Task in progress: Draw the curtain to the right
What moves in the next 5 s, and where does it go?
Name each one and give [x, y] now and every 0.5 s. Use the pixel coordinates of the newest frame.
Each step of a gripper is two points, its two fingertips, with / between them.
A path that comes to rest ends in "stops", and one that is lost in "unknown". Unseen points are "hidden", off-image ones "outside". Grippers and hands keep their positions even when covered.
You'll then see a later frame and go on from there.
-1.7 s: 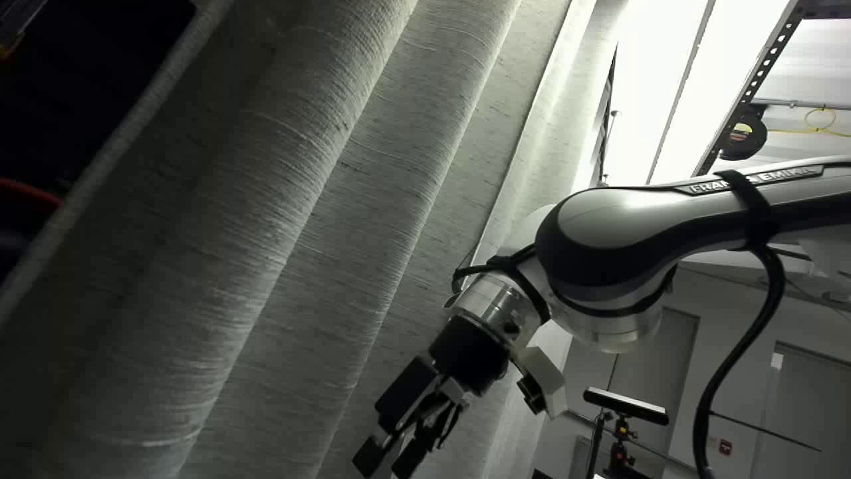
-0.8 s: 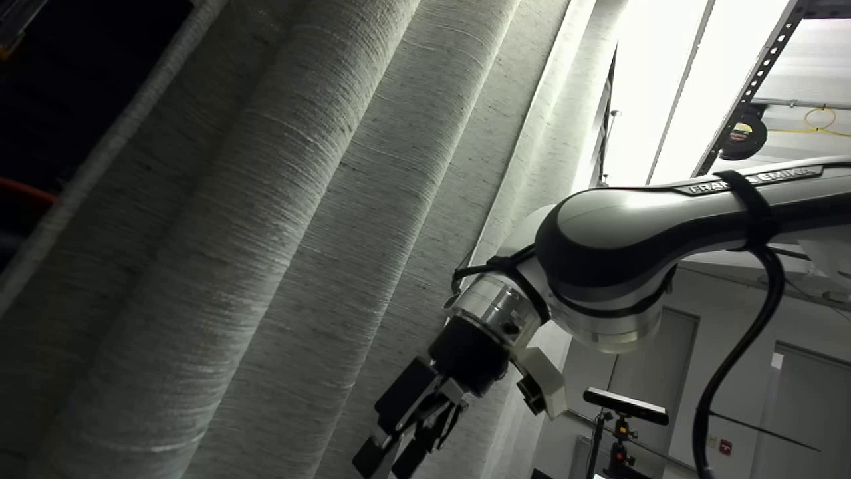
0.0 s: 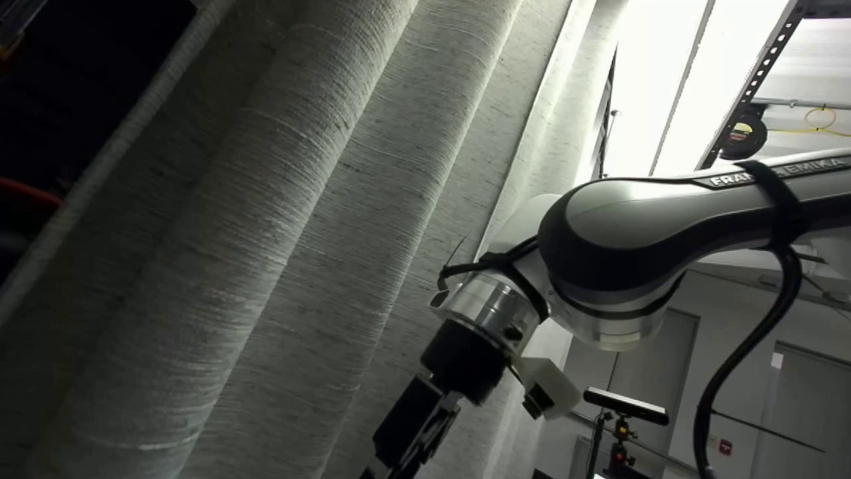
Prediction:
gripper: outside outside outside [363, 461]/outside [360, 411]/[399, 453] [359, 413]/[399, 457] [333, 391]/[345, 418] [291, 372]/[280, 365] [260, 278]/[226, 227] [260, 219]/[233, 166] [278, 180]/[261, 113]

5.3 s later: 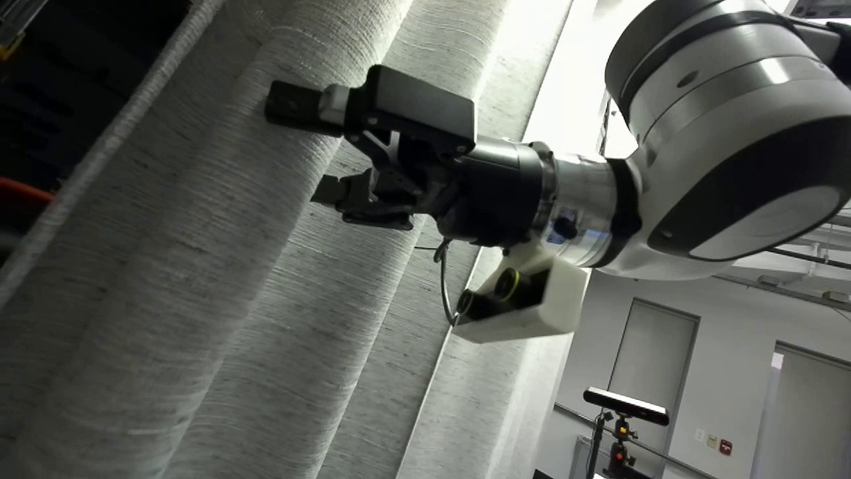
grey curtain: [314, 245] [320, 245] [319, 245] [305, 243] [293, 240] [318, 247] [348, 250] [441, 259] [507, 263] [574, 257] [563, 252]
gripper: [282, 181]/[267, 106] [269, 151]/[255, 110] [243, 134]/[242, 132] [177, 121]/[175, 120] [93, 84]/[90, 84] [217, 161]/[216, 162] [326, 204]/[326, 205] [397, 220]/[397, 221] [466, 246]/[466, 247] [544, 277]/[544, 277] [523, 282]/[522, 282]

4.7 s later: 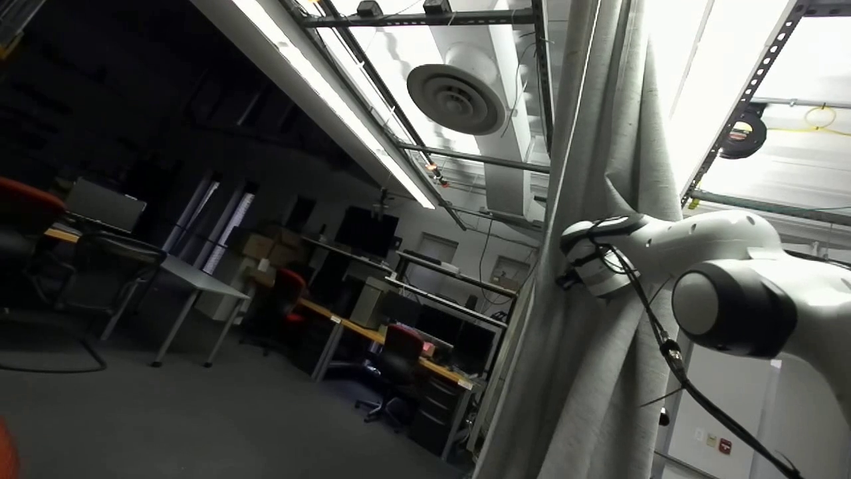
grey curtain: [598, 253] [532, 252] [472, 263] [447, 264] [467, 253] [492, 243] [490, 243] [479, 248] [470, 253] [469, 252] [461, 251]
gripper: [558, 284]/[558, 284] [479, 276]/[479, 276] [413, 265]/[413, 265] [408, 269]/[408, 269] [414, 273]/[413, 273] [424, 283]/[424, 283] [432, 288]/[432, 288] [434, 291]/[433, 291] [434, 302]/[431, 300] [421, 306]/[420, 299] [411, 310]/[417, 307]

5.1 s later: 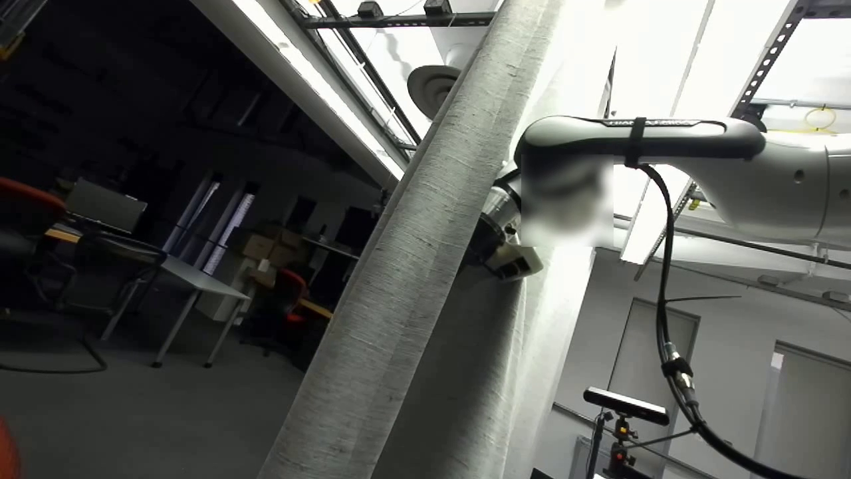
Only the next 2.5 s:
grey curtain: [460, 251] [459, 253] [468, 251] [473, 251] [477, 251] [481, 251]
gripper: [412, 311]/[418, 308] [418, 326]/[421, 325] [422, 335]/[425, 331] [432, 341]/[438, 336] [442, 345]/[454, 339] [444, 346]/[456, 340]

